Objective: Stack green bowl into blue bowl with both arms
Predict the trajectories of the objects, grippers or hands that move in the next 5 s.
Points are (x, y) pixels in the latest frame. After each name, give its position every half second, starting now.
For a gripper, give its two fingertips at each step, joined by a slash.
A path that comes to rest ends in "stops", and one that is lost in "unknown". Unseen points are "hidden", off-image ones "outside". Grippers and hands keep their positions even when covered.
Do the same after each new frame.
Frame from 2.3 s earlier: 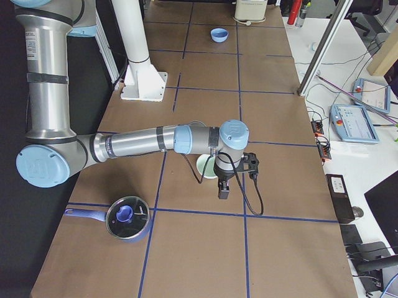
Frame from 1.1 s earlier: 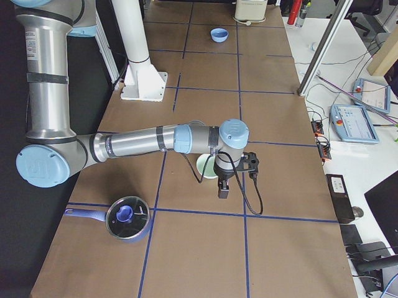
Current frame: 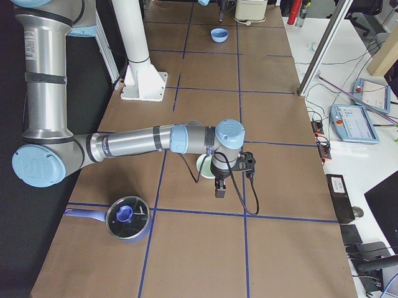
blue bowl: (219, 35) (219, 36) (223, 39) (220, 57) (218, 74) (213, 81) (210, 86) stops
green bowl: (208, 166) (208, 166) (208, 166) (208, 166) (208, 166) (208, 166) (208, 166) (208, 166) (208, 166) (208, 166) (214, 143)
robot's left gripper: (220, 21)/(219, 26) (218, 32)/(219, 37) (221, 37)/(221, 38) (223, 48)/(223, 48) (214, 73)/(214, 73) (208, 83)/(208, 83) (207, 82)/(208, 83) (210, 73)/(213, 77) (212, 70)/(215, 73) (212, 70)/(216, 73) (217, 61)/(220, 63)
robot's right gripper: (217, 174)/(218, 195) (216, 173)/(217, 194) (216, 171)/(216, 192) (216, 170)/(216, 191) (216, 169)/(217, 189) (216, 167)/(217, 188) (216, 166)/(218, 186) (213, 163)/(216, 182) (210, 170)/(211, 188) (208, 172)/(208, 187) (211, 169)/(211, 170)

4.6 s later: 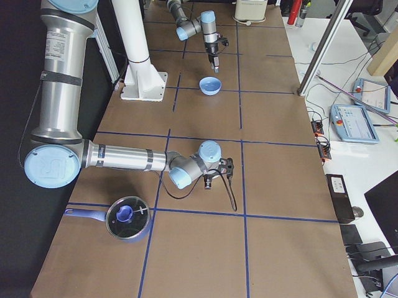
green bowl: (208, 166) (215, 139) (217, 99) (215, 80) (213, 76) (212, 80) (211, 84) stops
robot's left gripper: (213, 69)/(216, 73) (217, 58)/(221, 60) (221, 48)/(225, 48) (222, 46)/(226, 47) (222, 47)/(226, 48) (222, 47)/(226, 47) (222, 46)/(226, 47) (222, 46)/(226, 47) (221, 46)/(225, 47) (219, 38)/(219, 42) (223, 16)/(221, 21)
robot's right gripper: (208, 172)/(208, 187) (213, 163)/(213, 164) (215, 105)/(215, 106) (215, 82)/(214, 82) (209, 84)/(209, 85) (209, 87)/(209, 88) (208, 90)/(208, 91) (210, 82)/(207, 92) (214, 86)/(209, 100) (219, 123)/(218, 139) (220, 158)/(224, 177)

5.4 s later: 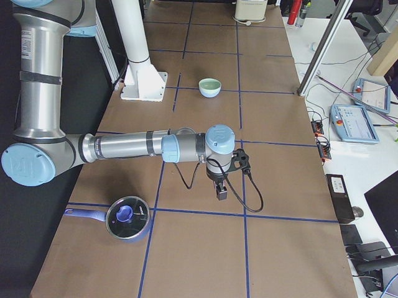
robot's left gripper: outside/(221, 1) outside stops
robot's right gripper: (214, 175)/(220, 195) (209, 183)/(215, 204) (210, 187)/(215, 208) (213, 188)/(219, 209) (213, 186)/(218, 207) (217, 183)/(223, 204) (217, 183)/(222, 204) (216, 185)/(221, 206) (217, 187)/(222, 208) (219, 187)/(223, 207) (221, 185)/(226, 205)

